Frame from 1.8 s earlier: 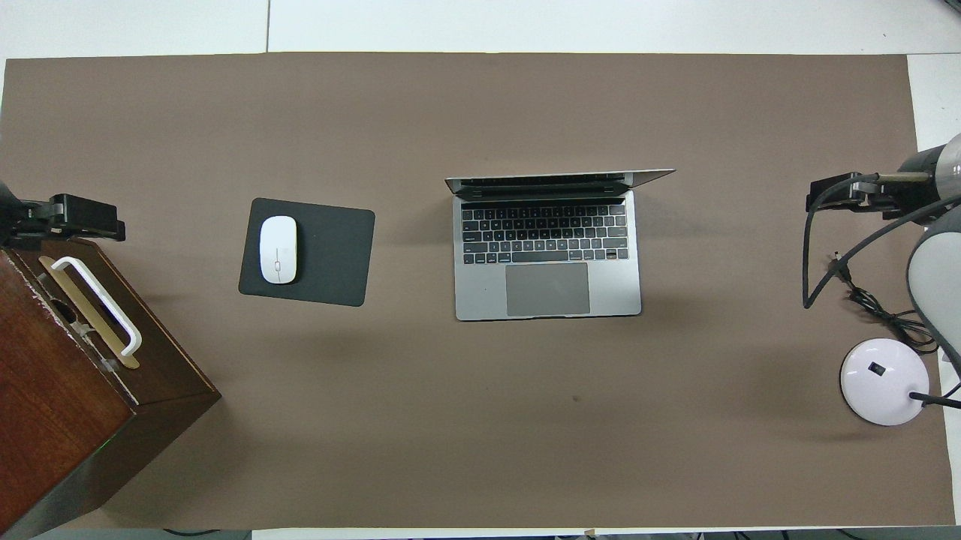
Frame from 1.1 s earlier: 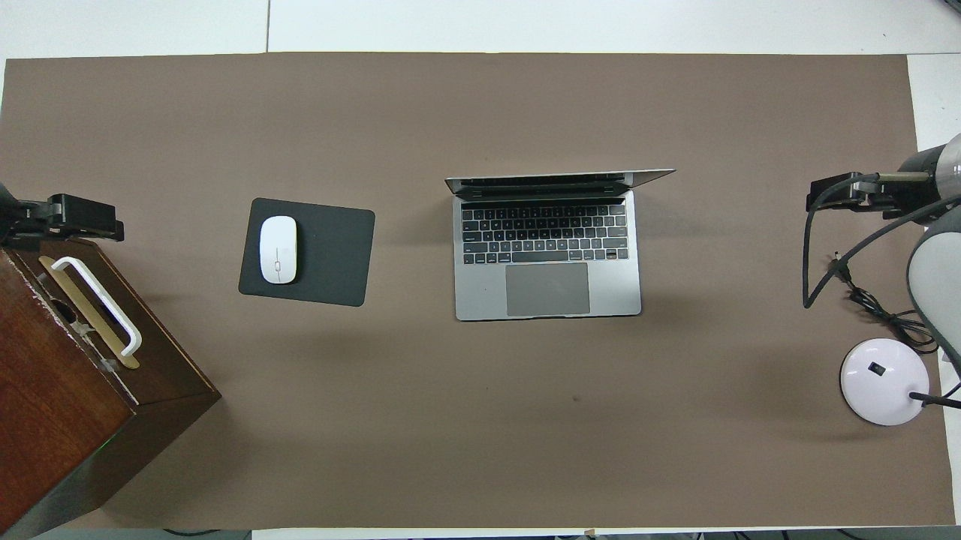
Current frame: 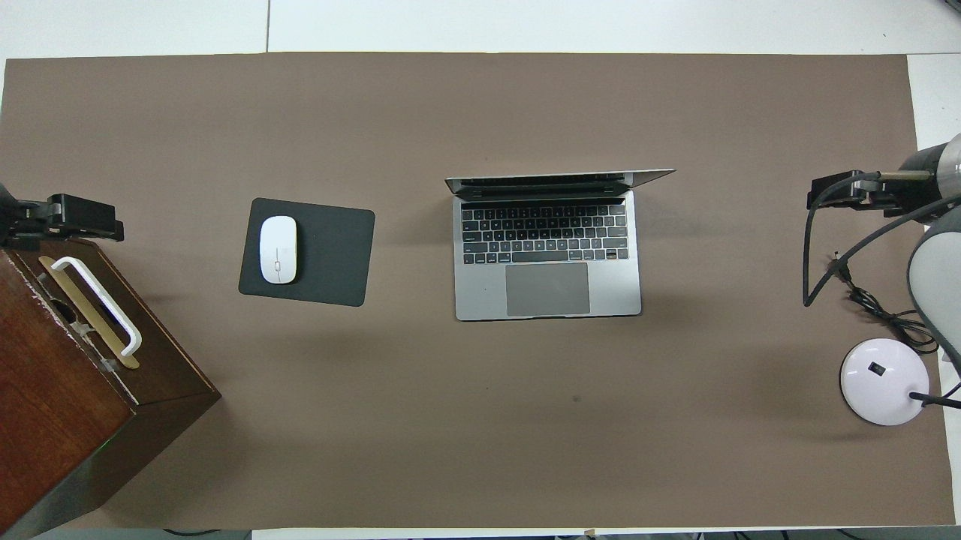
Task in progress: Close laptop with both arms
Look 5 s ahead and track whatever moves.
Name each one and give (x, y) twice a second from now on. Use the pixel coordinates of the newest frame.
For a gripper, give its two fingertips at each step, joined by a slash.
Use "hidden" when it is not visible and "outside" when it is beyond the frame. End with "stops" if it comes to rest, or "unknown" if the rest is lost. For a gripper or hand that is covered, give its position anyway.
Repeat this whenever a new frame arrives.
robot's left gripper: (113, 229)/(34, 240) (113, 229)/(34, 240) (100, 232)/(52, 240) (74, 230)/(74, 230) (72, 211)/(71, 211) (78, 188)/(77, 188) (126, 178)/(126, 178) (214, 191)/(214, 192) (297, 224)/(296, 224) (352, 244)/(351, 244) (399, 255)/(398, 255)
robot's right gripper: (886, 207)/(814, 200) (888, 207)/(815, 200) (890, 206)/(817, 199) (891, 205)/(818, 198) (874, 196)/(835, 193) (859, 188)/(858, 188) (867, 170)/(867, 170) (845, 140)/(844, 140) (756, 139)/(755, 139) (644, 161)/(643, 161) (621, 157)/(620, 157)

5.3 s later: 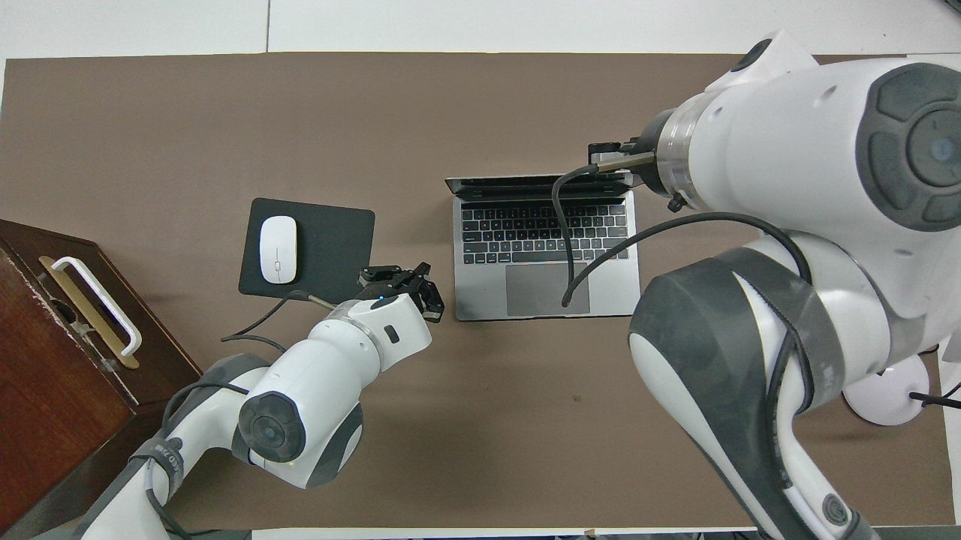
robot's left gripper: (425, 264)/(424, 264) (450, 275)/(449, 275) (464, 285)/(464, 284) stops
robot's right gripper: (623, 153)/(622, 153) (616, 137)/(615, 137) (618, 113)/(617, 113) (597, 84)/(596, 85) (551, 85)/(551, 85) (566, 64)/(566, 64) (560, 76)/(560, 76) (560, 98)/(559, 98) (561, 117)/(560, 117) (561, 140)/(560, 140) (565, 166)/(565, 165)

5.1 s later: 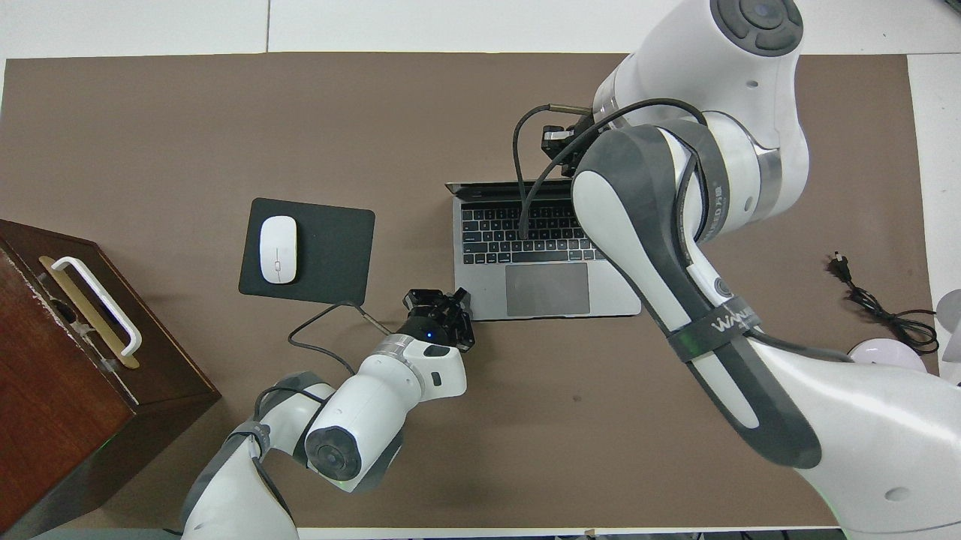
robot's right gripper: (568, 168)/(567, 168) (565, 184)/(564, 184) (558, 199)/(557, 199) (553, 219)/(553, 219) (552, 233)/(552, 232) (553, 241)/(552, 241) (553, 247)/(552, 247) stops

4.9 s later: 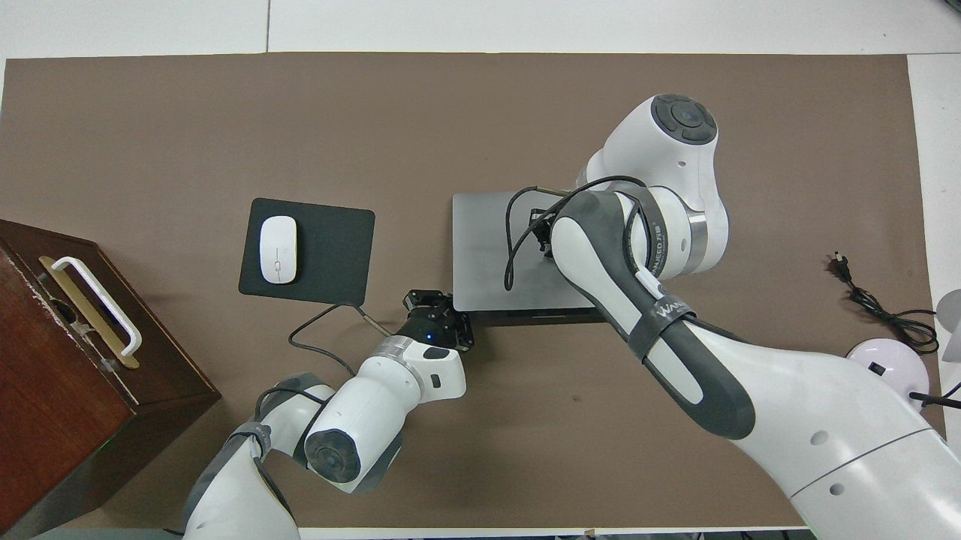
robot's left gripper: (462, 290)/(462, 290) (462, 290)/(461, 290) (462, 290)/(461, 290) (462, 290)/(461, 290) (461, 290)/(461, 290) (460, 291)/(460, 291) (457, 298)/(456, 298) (447, 318)/(447, 318) (432, 328)/(432, 328) (379, 311)/(378, 311) (272, 288)/(271, 288)
robot's right gripper: (550, 249)/(550, 249) (550, 250)/(550, 250) (550, 250)/(550, 250) (553, 249)/(553, 248) (569, 236)/(569, 236) (654, 207)/(653, 207) (752, 187)/(743, 187) (867, 171)/(795, 174) (920, 181)/(836, 184) outside/(888, 209) (947, 230)/(865, 228)

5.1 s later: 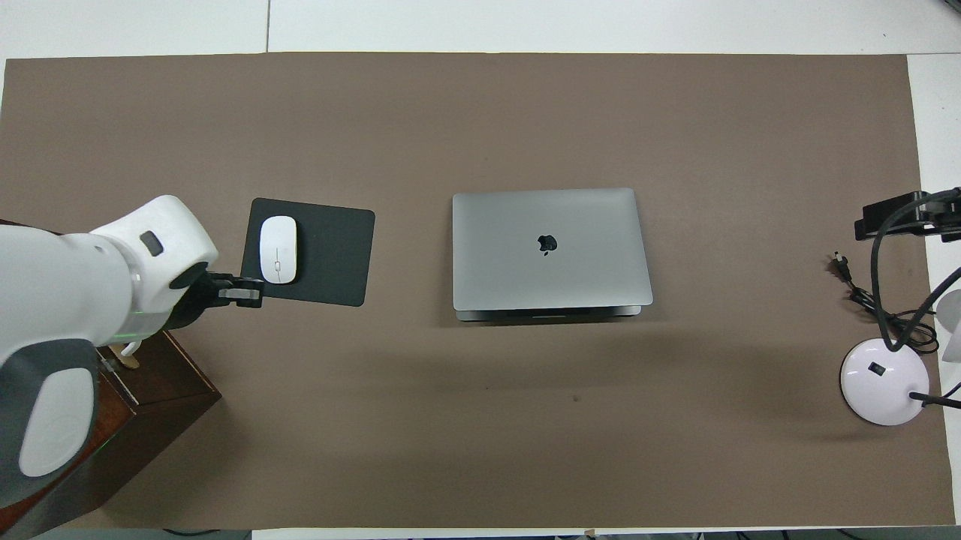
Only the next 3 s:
robot's left gripper: (250, 284)/(249, 284) (140, 239)/(82, 246) (88, 216)/(12, 233) (72, 214)/outside (52, 216)/outside (81, 233)/outside (92, 234)/(9, 246)

